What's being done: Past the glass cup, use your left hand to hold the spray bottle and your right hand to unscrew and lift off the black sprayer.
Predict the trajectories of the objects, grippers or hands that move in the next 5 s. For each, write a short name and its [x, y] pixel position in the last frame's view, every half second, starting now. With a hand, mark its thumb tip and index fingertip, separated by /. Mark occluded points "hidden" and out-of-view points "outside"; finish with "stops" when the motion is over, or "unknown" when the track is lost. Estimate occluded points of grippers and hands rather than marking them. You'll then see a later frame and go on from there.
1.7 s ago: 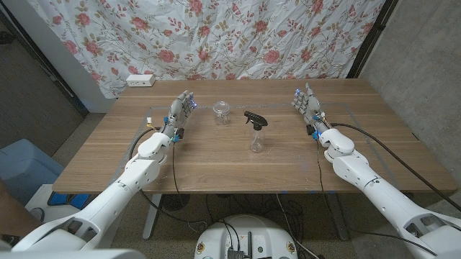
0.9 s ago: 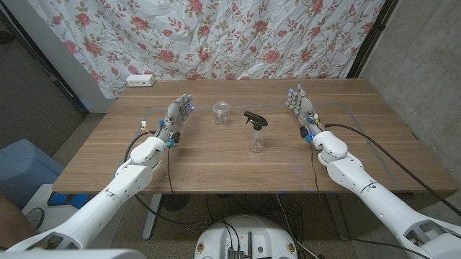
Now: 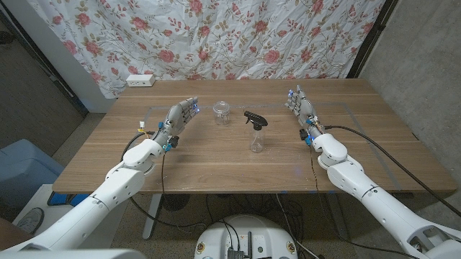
left robot hand: [192, 99]/[197, 99] [199, 102]/[206, 100] [208, 106]/[214, 104] [215, 109]/[221, 107] [221, 112]/[227, 109] [227, 119]/[234, 112] [233, 126]/[240, 115] [239, 132]/[246, 118] [243, 135]/[249, 120] [248, 138]/[251, 122] [251, 140]/[253, 123]
right robot hand: [298, 86]/[290, 91] [301, 85]/[293, 90] [304, 85]/[296, 90] stops

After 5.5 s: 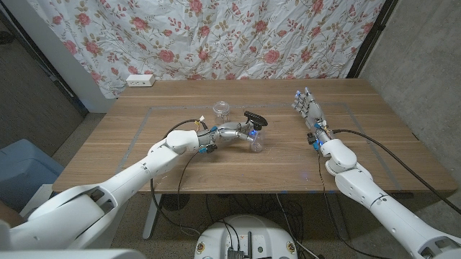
clear plastic bottle: [256, 141] [256, 141] [258, 141] [259, 141] [259, 140] [259, 137] [259, 133] [258, 131] [258, 129] stops
black sprayer head: [256, 120] [256, 120] [257, 120] [257, 120] [258, 119] [257, 115] [258, 112] [257, 109] stops
left robot hand: [253, 140]/[255, 123] [256, 141]/[258, 124] [257, 142]/[260, 126] [259, 142]/[262, 128] [260, 143]/[263, 129] [261, 140]/[263, 128] [262, 137]/[264, 127] [262, 134]/[263, 124] [262, 132]/[262, 122] stops
right robot hand: [306, 88]/[298, 92] [308, 88]/[300, 92] [308, 88]/[300, 92] [308, 89]/[300, 93] [308, 89]/[300, 93] [310, 89]/[301, 92] [310, 87]/[301, 91] [308, 84]/[300, 87] [304, 86]/[299, 85] [298, 89]/[296, 85] [292, 89]/[293, 84]

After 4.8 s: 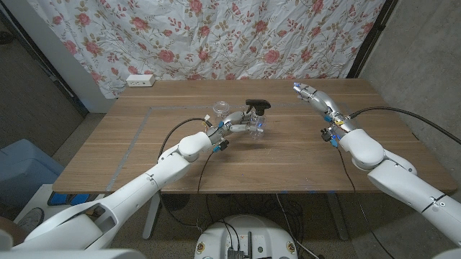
right robot hand: [295, 88]/[295, 84] [287, 91]/[290, 84] [281, 98]/[283, 86] [275, 104]/[276, 88] [271, 107]/[269, 90] [270, 109]/[266, 93] [269, 112]/[264, 96] [270, 113]/[266, 99] stops

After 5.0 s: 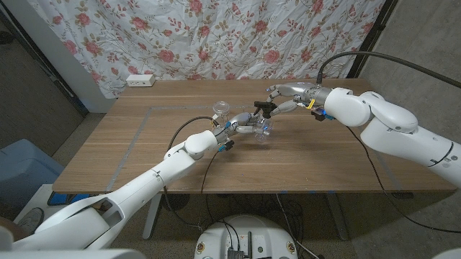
right robot hand: [270, 114]/[267, 102] [270, 114]/[267, 102] [271, 114]/[267, 102] [272, 113]/[268, 102] [273, 113]/[269, 102] [273, 113]/[269, 102] [274, 112]/[268, 103] [278, 109]/[267, 106] stops

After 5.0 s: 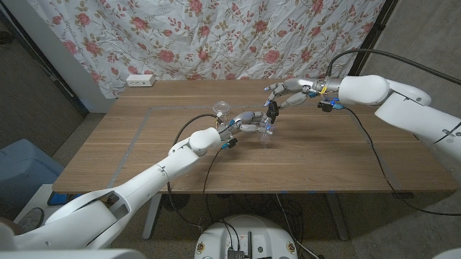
right robot hand: [279, 108]/[265, 105] [281, 104]/[269, 100] [283, 100]/[273, 93] [278, 97]/[274, 90] [275, 98]/[276, 92] [273, 101]/[277, 95] [271, 105]/[277, 98] [270, 107]/[277, 99] [272, 108]/[276, 99] [274, 109]/[275, 99] [276, 109]/[274, 99]

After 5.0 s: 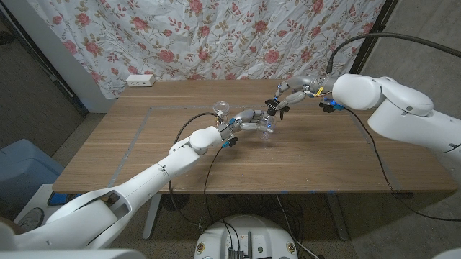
right robot hand: [276, 109]/[274, 99] [277, 108]/[273, 100] [279, 106]/[273, 101] [281, 105]/[273, 103] [283, 104]/[274, 104] [283, 103]/[274, 105] [284, 102]/[275, 104] [283, 101]/[276, 101] [284, 97]/[278, 95] [283, 93]/[279, 91] [279, 88]/[283, 84]

